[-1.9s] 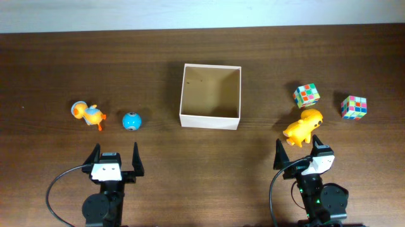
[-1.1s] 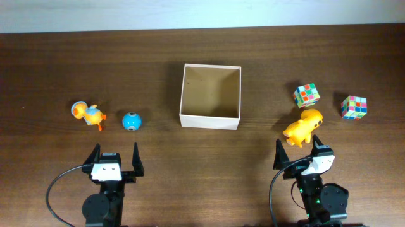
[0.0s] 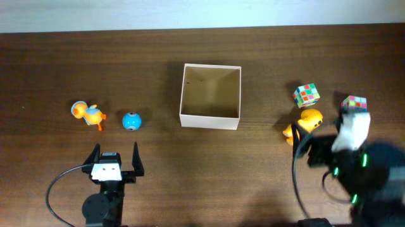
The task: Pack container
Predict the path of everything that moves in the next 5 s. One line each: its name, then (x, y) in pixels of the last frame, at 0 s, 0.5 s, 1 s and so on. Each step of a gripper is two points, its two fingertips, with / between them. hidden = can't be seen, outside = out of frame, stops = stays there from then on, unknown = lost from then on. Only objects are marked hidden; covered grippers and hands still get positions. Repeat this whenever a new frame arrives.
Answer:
multicolored puzzle cube: (306, 95) (306, 95) (306, 95) (306, 95) (306, 96) (306, 96) (305, 96) (306, 97) (304, 95) (288, 86) (262, 62)
robot's right gripper: (294, 122)/(331, 119) (275, 65)/(309, 64) (291, 72)/(313, 93) (300, 66)/(315, 92) (298, 85)/(312, 108) (298, 84)/(311, 106) (302, 89)/(312, 104) (304, 92)/(312, 101) (303, 91)/(313, 99) (284, 84)/(294, 89) (263, 60)/(267, 63)

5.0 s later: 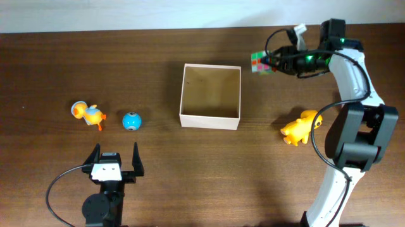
multicolored puzzle cube: (262, 62) (234, 47) (190, 66) hidden hidden (192, 84) stops
robot's right gripper: (263, 60)/(267, 63) (235, 48)/(237, 47) (186, 67)/(199, 64) (193, 67)/(207, 68) (190, 75)/(203, 76) (185, 79)/(202, 81) (184, 81)/(203, 83) (197, 82)/(204, 83) (203, 76)/(210, 76) (202, 78)/(209, 78) (200, 79)/(208, 79)

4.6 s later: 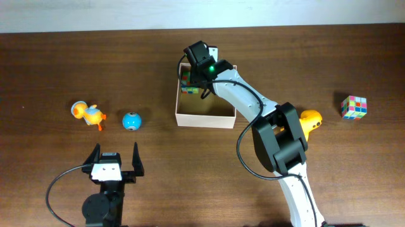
multicolored puzzle cube: (354, 108) (354, 108) (354, 108) (354, 108) (354, 108) (354, 108) (354, 108) (351, 107) (344, 105) stops
robot's right gripper: (201, 77)/(208, 77) (201, 82)/(211, 82) (201, 61)/(217, 60) (301, 41)/(323, 51) (345, 72)/(369, 84) (353, 95)/(380, 109) (340, 97)/(368, 108) (333, 104)/(360, 114) (332, 103)/(347, 110) stops

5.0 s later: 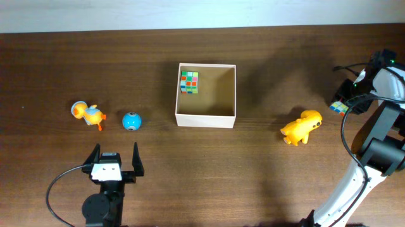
multicolored puzzle cube: (342, 104) (291, 86) (241, 68) (199, 56) (193, 69) hidden hidden hidden (206, 82) stops
robot's right gripper: (333, 102)/(345, 109) (326, 70)/(334, 78) (278, 34)/(278, 38) (187, 65)/(196, 64) (188, 68)/(203, 66) (200, 76)/(214, 77) (199, 80)/(213, 81) (201, 80)/(214, 82) (197, 79)/(217, 80) (197, 79)/(217, 79) (207, 73)/(219, 73)

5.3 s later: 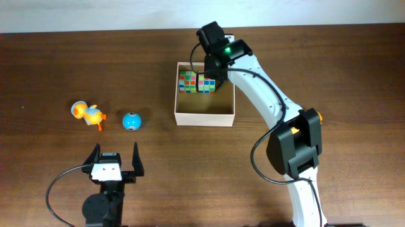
robot's right gripper: (218, 71)/(226, 71) (221, 79)/(227, 79) (217, 81)/(223, 81) (214, 79)/(221, 79) (214, 83)/(222, 82) (213, 58)/(228, 57) (266, 40)/(292, 47) (275, 79)/(300, 84) (306, 104)/(332, 120) (289, 115)/(307, 131) (294, 121)/(299, 125)

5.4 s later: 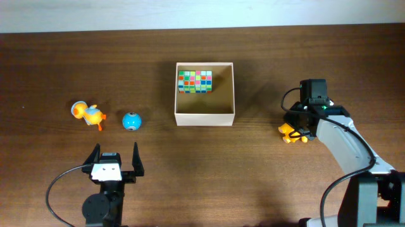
yellow plush animal: (299, 126) (297, 119) (296, 107) (248, 93) (205, 81) (189, 80) (198, 88) (201, 95) (200, 97) stops
robot's right gripper: (296, 122)/(298, 123) (298, 115)/(298, 115) (297, 105)/(297, 105) (272, 85)/(272, 85) (205, 92)/(205, 92) (198, 73)/(198, 73) (198, 81)/(198, 81) (202, 89)/(202, 89) (200, 88)/(200, 88) (197, 91)/(197, 92) (188, 83)/(196, 96)

